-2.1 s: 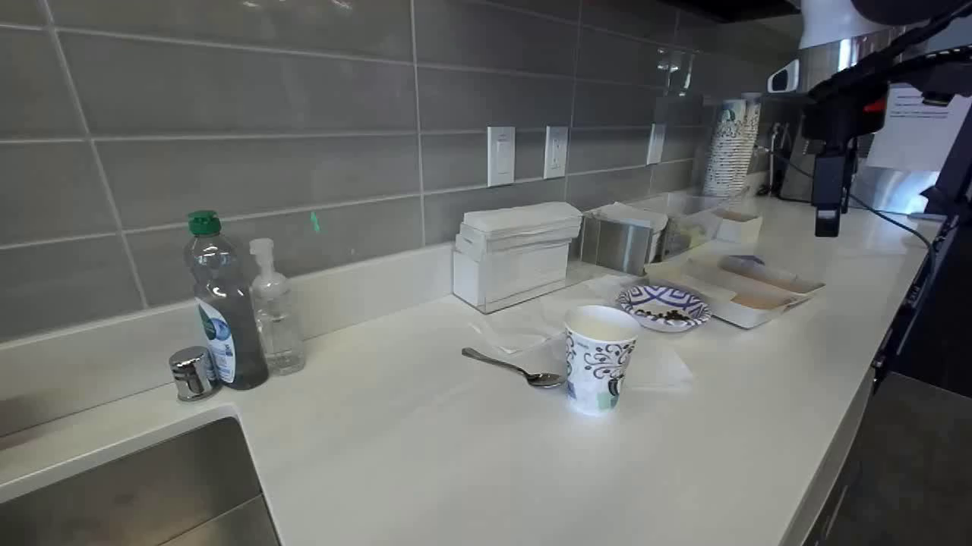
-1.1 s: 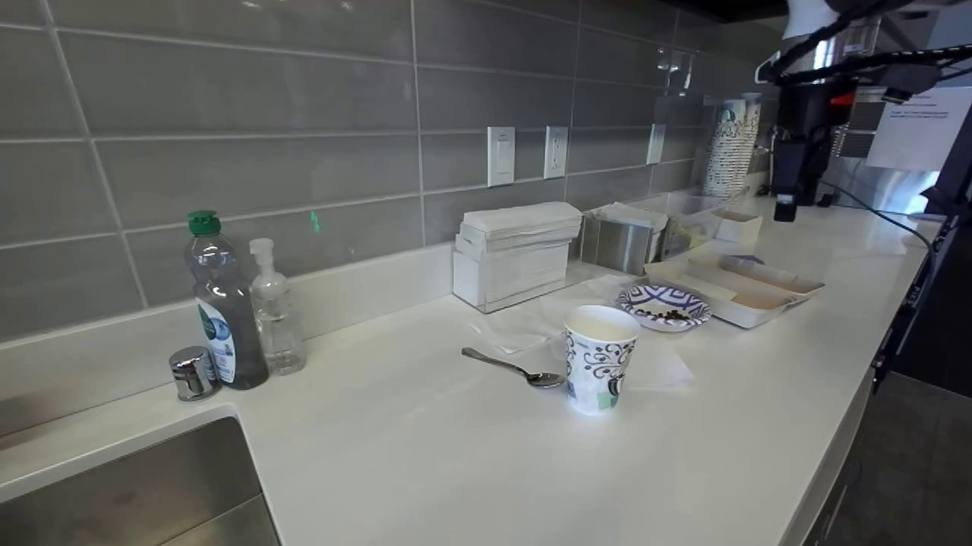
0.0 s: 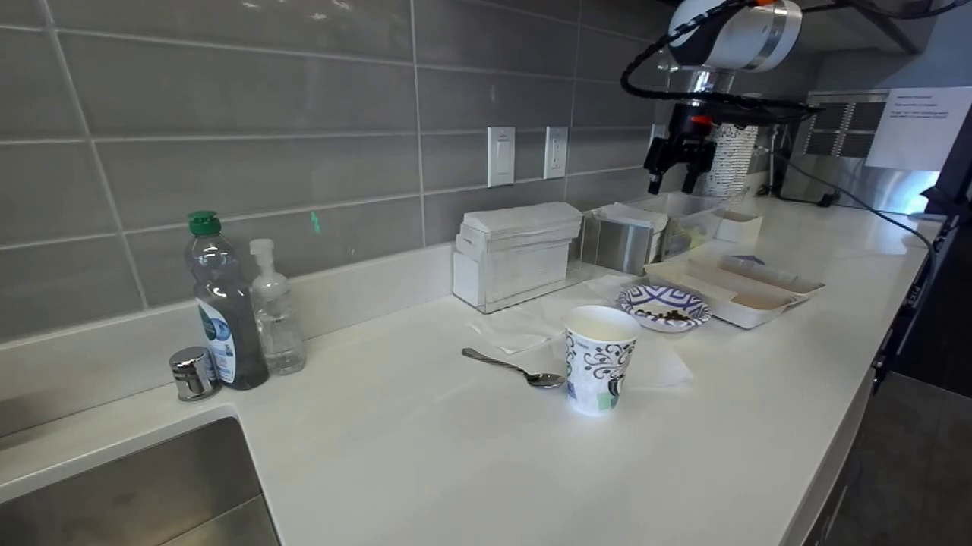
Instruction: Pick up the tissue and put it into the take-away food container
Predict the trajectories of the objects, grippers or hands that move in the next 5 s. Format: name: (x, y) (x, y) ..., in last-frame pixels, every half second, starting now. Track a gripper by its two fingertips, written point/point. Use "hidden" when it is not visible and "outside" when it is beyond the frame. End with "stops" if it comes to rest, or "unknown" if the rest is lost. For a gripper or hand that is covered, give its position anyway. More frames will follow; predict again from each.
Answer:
gripper: (685, 193)/(654, 195) (678, 193)/(646, 194) (671, 200)/(640, 199) (660, 210)/(630, 207) (642, 214)/(623, 212) (636, 217)/(621, 215) (631, 215)/(623, 215) (628, 215)/(626, 215) (629, 207)/(629, 207) stops

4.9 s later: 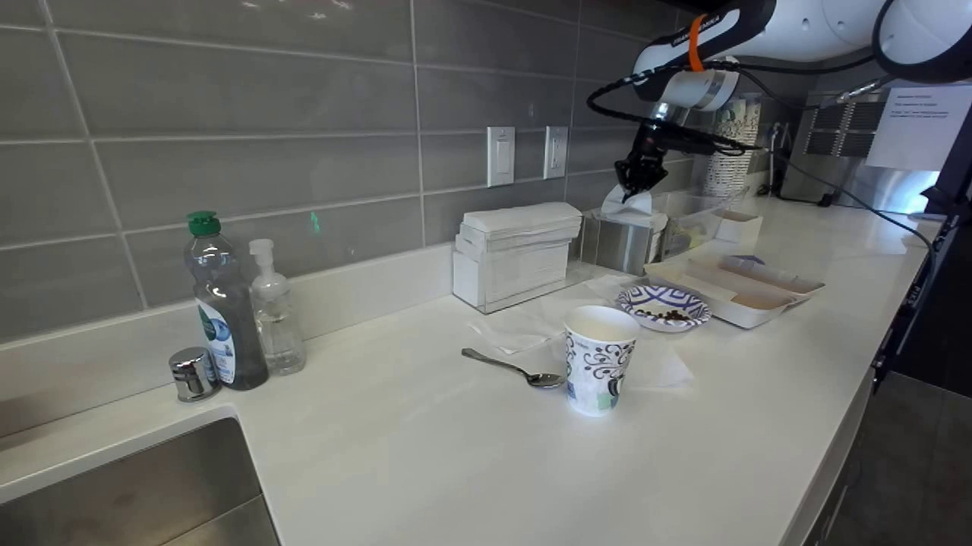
white tissue: (627, 202) (627, 205) (638, 201) (650, 196) (665, 193) (694, 214) (714, 259) (723, 264) (737, 278) (737, 293) (737, 297)
gripper: (629, 205)/(627, 205) (628, 210)/(626, 209) (627, 209)/(626, 209) (634, 204)/(634, 204) (664, 197)/(664, 197) (689, 221)/(689, 221) (710, 266)/(709, 266) (715, 268)/(715, 268) (733, 285)/(733, 285) (744, 293)/(728, 292) (753, 287)/(716, 288)

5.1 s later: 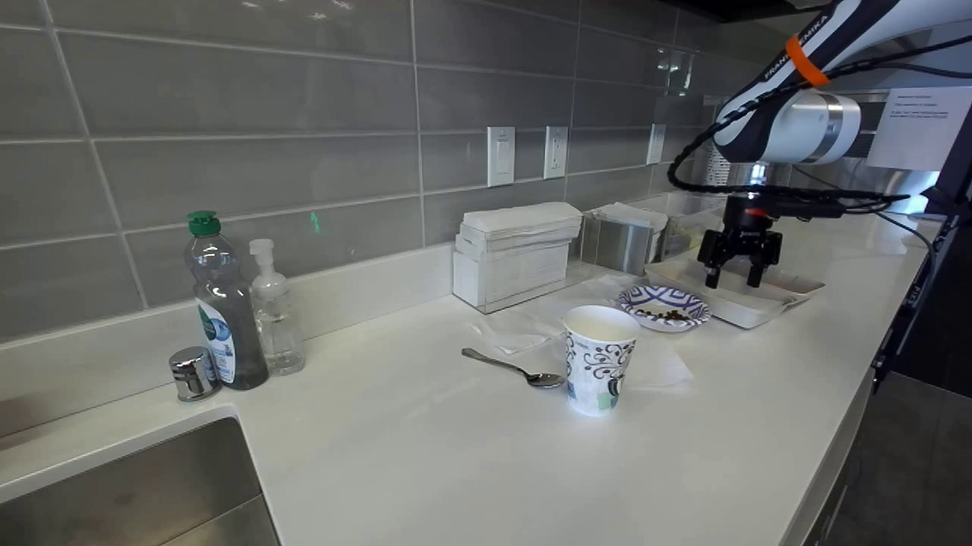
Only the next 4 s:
gripper: (751, 286)/(713, 288) (746, 291)/(717, 296) (756, 290)/(736, 299) (754, 298)/(737, 308) (760, 303)/(745, 313) (763, 308)/(749, 319) (764, 313)/(748, 324) (763, 306)/(744, 316) (755, 268)/(732, 274)

